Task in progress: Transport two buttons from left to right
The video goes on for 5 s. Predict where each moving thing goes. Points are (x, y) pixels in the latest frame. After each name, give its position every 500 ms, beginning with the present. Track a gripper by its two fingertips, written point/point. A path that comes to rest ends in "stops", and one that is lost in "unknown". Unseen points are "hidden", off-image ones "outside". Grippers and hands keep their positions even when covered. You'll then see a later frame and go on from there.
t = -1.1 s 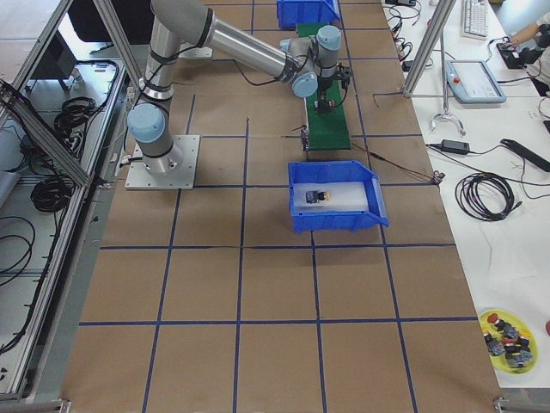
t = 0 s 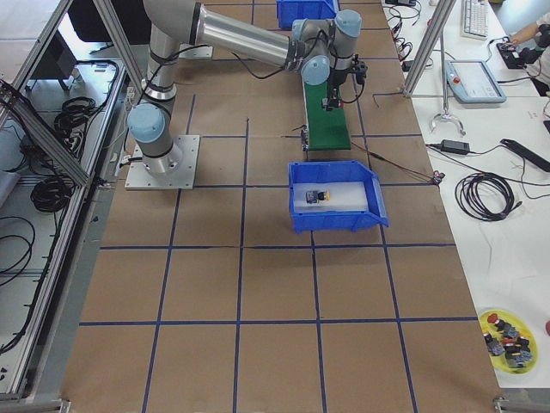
red-capped push button: (331, 103) (345, 127) (359, 151) (358, 166) (356, 181) (354, 193) (350, 197) stops
robot's right gripper: (329, 104)/(330, 111) (347, 126)/(349, 135) (353, 156)/(358, 165) (356, 176)/(360, 185) (353, 183)/(357, 193) (350, 190)/(352, 200) (345, 194)/(347, 203) (344, 196)/(347, 207) (348, 186)/(354, 207) (357, 165)/(364, 186) (353, 112)/(363, 130)

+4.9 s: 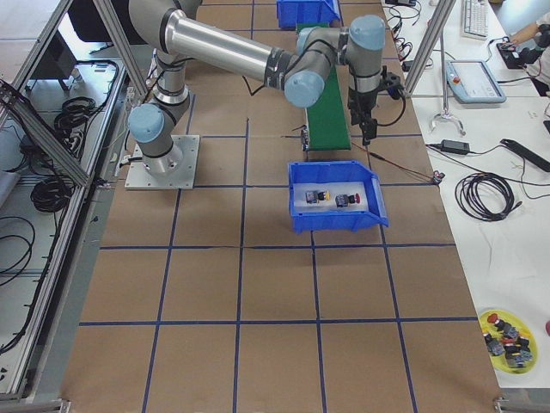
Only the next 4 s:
robot's right gripper: (356, 126)/(366, 145) (330, 69)/(334, 87) (307, 46)/(307, 62) (295, 44)/(295, 60) stops

